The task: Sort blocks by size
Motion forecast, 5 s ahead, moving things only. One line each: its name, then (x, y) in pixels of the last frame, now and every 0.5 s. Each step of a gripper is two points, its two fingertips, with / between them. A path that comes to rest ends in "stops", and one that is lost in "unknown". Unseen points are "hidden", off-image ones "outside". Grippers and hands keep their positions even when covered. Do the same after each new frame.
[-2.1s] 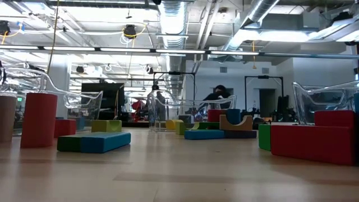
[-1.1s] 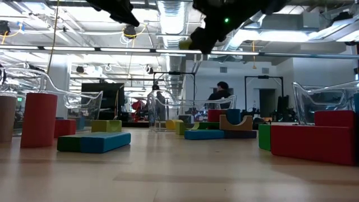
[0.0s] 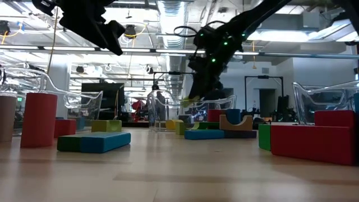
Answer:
yellow arch block: (191, 102) (192, 113) (195, 118) (198, 123) stops
robot's left gripper: (119, 54)/(106, 49) (119, 54)/(106, 48) (120, 54)/(107, 48) (120, 53)/(107, 48) (118, 55)/(106, 49) (118, 55)/(106, 49) (119, 70)/(106, 66) (129, 63)/(116, 59) (133, 59)/(121, 55) (137, 56)/(124, 52) (136, 57)/(124, 52)
robot's right gripper: (189, 98)/(194, 101) (193, 112)/(198, 114) (194, 112)/(199, 114) (184, 103)/(190, 105) (181, 73)/(186, 77) (195, 45)/(195, 53) (241, 27)/(230, 41) (254, 64)/(239, 71) (261, 105)/(246, 101) (255, 108)/(238, 102) (265, 132)/(246, 124)

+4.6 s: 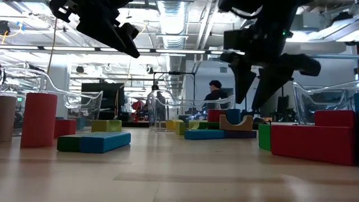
tan wooden arch block: (236, 123) (241, 123) (243, 122) (233, 101) (212, 52) (195, 8) (187, 1) (183, 2) (179, 4) stops
robot's left gripper: (136, 56)/(124, 52) (136, 56)/(124, 52) (138, 55)/(126, 50) (141, 51)/(129, 47) (158, 15)/(144, 7) outside (181, 7)/outside (188, 3)/outside (186, 9)/outside (182, 9)/outside (181, 9)/outside
robot's right gripper: (254, 111)/(237, 104) (263, 132)/(246, 125) (256, 127)/(249, 124) (240, 106)/(234, 103) (222, 36)/(216, 35) outside outside outside outside stops

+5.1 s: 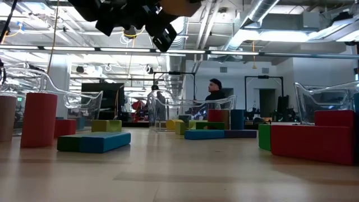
tan wooden arch block: (180, 6) (153, 20) (93, 62) (53, 85) hidden (26, 126) stops
robot's left gripper: (180, 8)/outside (153, 23)/(146, 13) (87, 60)/(83, 57) (54, 88)/(48, 88) (54, 93)/(47, 93) (58, 92)/(51, 93) (68, 85)/(63, 85) (90, 68)/(85, 66) (91, 53)/(80, 46) (93, 43)/(81, 34) (87, 65)/(71, 59)
robot's right gripper: (191, 5)/(184, 1) (204, 27)/(195, 20) (218, 39)/(208, 33) (222, 41)/(212, 36) (225, 44)/(215, 39) (228, 45)/(218, 41) (228, 45)/(218, 41) (230, 45)/(219, 42) (228, 43)/(217, 40) (229, 41)/(218, 41) (234, 40)/(222, 41)

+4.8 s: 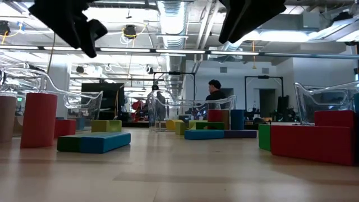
long flat blue block: (106, 142) (106, 142) (106, 142) (106, 142) (106, 142) (106, 142) (106, 142) (111, 141) (119, 140) (126, 139) (130, 137)
red cylinder block: (39, 120) (39, 120) (39, 120) (39, 120) (39, 120) (39, 120) (39, 120) (37, 120) (32, 120) (28, 120) (26, 120)
robot's left gripper: (92, 57)/(79, 50) (79, 77)/(59, 71) (95, 88)/(79, 87) (104, 91)/(90, 89) (73, 81)/(47, 71) (68, 75)/(39, 65) (81, 112)/(48, 110) (105, 110)/(75, 106) (118, 135)/(93, 134) (129, 134)/(110, 135) (128, 137)/(115, 138)
robot's right gripper: (231, 41)/(220, 42) (235, 39)/(223, 39) (234, 38)/(222, 39) (248, 63)/(235, 61) (249, 67)/(235, 65) (245, 65)/(232, 63) (248, 63)/(234, 61) stops

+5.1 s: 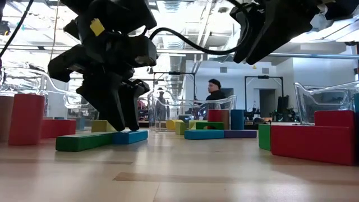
long flat blue block: (130, 137) (123, 135) (123, 135) (123, 135) (122, 135) (125, 130) (134, 76) (144, 16) (145, 12) (144, 9) (145, 4)
robot's left gripper: (128, 134)/(116, 135) (125, 94)/(110, 91) (127, 120)/(111, 123) (126, 134)/(110, 137) (126, 142)/(114, 145) (130, 132)/(121, 134) (139, 77)/(131, 77) (151, 20)/(142, 14) (152, 17)/(143, 10) (152, 13)/(143, 5) (156, 4)/outside
robot's right gripper: (249, 63)/(235, 61) (249, 62)/(234, 60) (248, 62)/(233, 60) (245, 63)/(232, 61) (244, 63)/(231, 61) (244, 63)/(232, 60) (242, 9)/(234, 9) outside outside outside outside

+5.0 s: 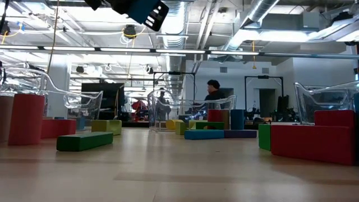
long flat blue block: (145, 4) (144, 2) (148, 5) (178, 20) (243, 32) (298, 53) (332, 58) (353, 65) (355, 86) (353, 103) hidden
robot's left gripper: (156, 4)/outside outside (158, 4)/outside (163, 22)/(146, 10) (127, 51)/(111, 41) (115, 76)/(98, 67) (112, 84)/(95, 77) (113, 84)/(96, 77) (113, 84)/(96, 76) (120, 79)/(104, 72) (122, 80)/(106, 73)
robot's right gripper: outside outside outside (184, 2)/(179, 1) (248, 14)/(243, 15) (298, 42)/(292, 42) (339, 41)/(331, 43) (353, 40)/(344, 44) outside/(355, 68) outside/(349, 68) (351, 56)/(334, 60)

